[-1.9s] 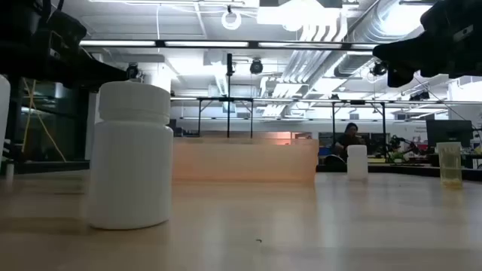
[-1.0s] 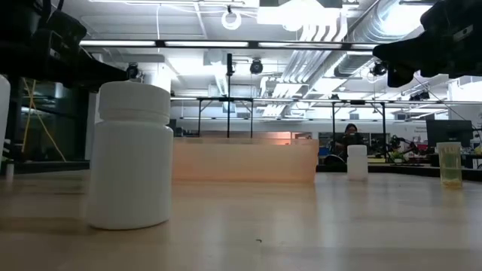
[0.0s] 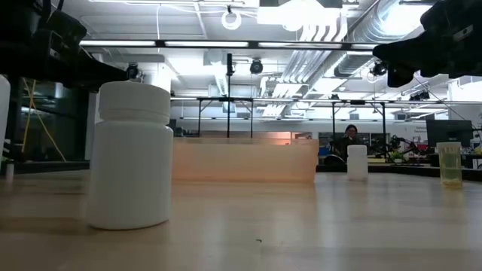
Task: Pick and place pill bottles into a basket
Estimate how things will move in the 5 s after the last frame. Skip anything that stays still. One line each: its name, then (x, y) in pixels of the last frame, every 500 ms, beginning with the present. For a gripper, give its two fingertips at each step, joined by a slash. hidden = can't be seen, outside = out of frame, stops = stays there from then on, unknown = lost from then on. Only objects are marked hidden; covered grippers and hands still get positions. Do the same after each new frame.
robot's right gripper: (374, 52)/(374, 52) (374, 52)/(374, 52) (374, 51)/(374, 52) (374, 51)/(374, 52) (368, 54)/(367, 54) (353, 56)/(350, 64) (346, 97)/(343, 102) (348, 131)/(346, 131) (351, 153)/(350, 153) (353, 162)/(352, 161) (351, 161)/(351, 160)

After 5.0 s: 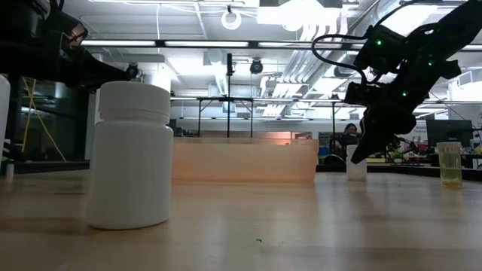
robot's right gripper: (351, 161)/(351, 160) (321, 123)/(321, 123) (285, 113)/(286, 114) (275, 145)/(276, 145) (277, 154)/(279, 155) (279, 130)/(281, 134) (355, 93)/(352, 102) (429, 119)/(419, 125) (453, 117)/(434, 123) (457, 134)/(441, 136) (452, 140)/(436, 138)

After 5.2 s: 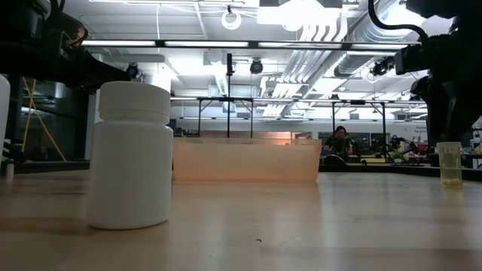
translucent yellow pill bottle: (450, 165) (450, 165) (450, 165) (445, 162) (436, 155) (348, 98) (299, 114) hidden hidden hidden hidden
robot's right gripper: (450, 141)/(435, 139) (465, 160)/(449, 157) (451, 159)/(439, 155) (449, 159)/(441, 157) (443, 154)/(437, 154) (343, 87)/(340, 89) (291, 104)/(289, 105) (290, 149)/(288, 150) (292, 155)/(290, 155) (283, 133)/(281, 136) (328, 76)/(322, 86)

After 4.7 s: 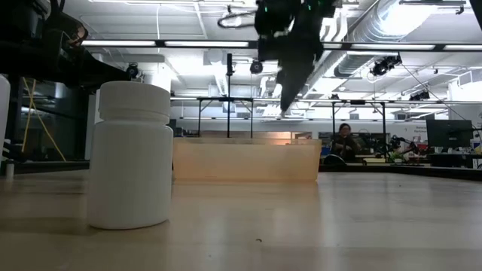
robot's right gripper: (286, 105)/(284, 110) (386, 68)/(375, 80) outside outside outside outside outside outside outside outside (363, 73)/(355, 77)

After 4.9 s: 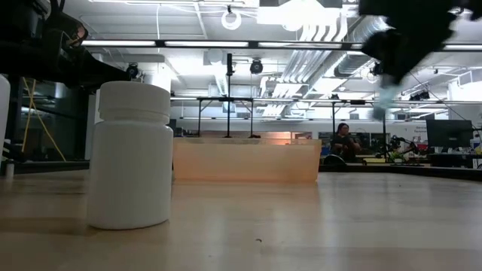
translucent blue pill bottle: (386, 96) (311, 111) (276, 138) (273, 152) hidden hidden hidden hidden hidden hidden hidden
robot's left gripper: (129, 78)/(128, 76) (129, 78)/(128, 76) (129, 78)/(128, 76) (129, 78)/(128, 76) (129, 78)/(128, 76) (129, 78)/(128, 76) (129, 78)/(128, 76) (129, 77)/(127, 75) (128, 77)/(126, 74) (132, 45)/(114, 19) (154, 61)/(139, 42)
robot's right gripper: (394, 85)/(384, 89) (299, 89)/(294, 91) (274, 127)/(271, 128) (275, 139)/(272, 141) (273, 139)/(268, 141) (275, 80)/(271, 86) (321, 60)/(320, 61) (357, 59)/(357, 59) (362, 53)/(362, 53) (362, 62)/(362, 62) (362, 63)/(362, 63)

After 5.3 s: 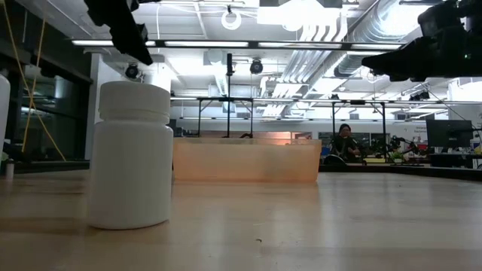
white pill bottle: hidden hidden hidden hidden hidden (190, 102) (210, 105) hidden hidden hidden hidden
robot's left gripper: (150, 64)/(141, 46) (127, 108)/(120, 96) (125, 129)/(114, 124) (121, 150)/(109, 150) (126, 151)/(116, 151) (200, 92)/(197, 90) (206, 119)/(207, 118) (200, 144)/(202, 146) (197, 131)/(199, 133) (162, 75)/(162, 67) (54, 52)/(33, 36)

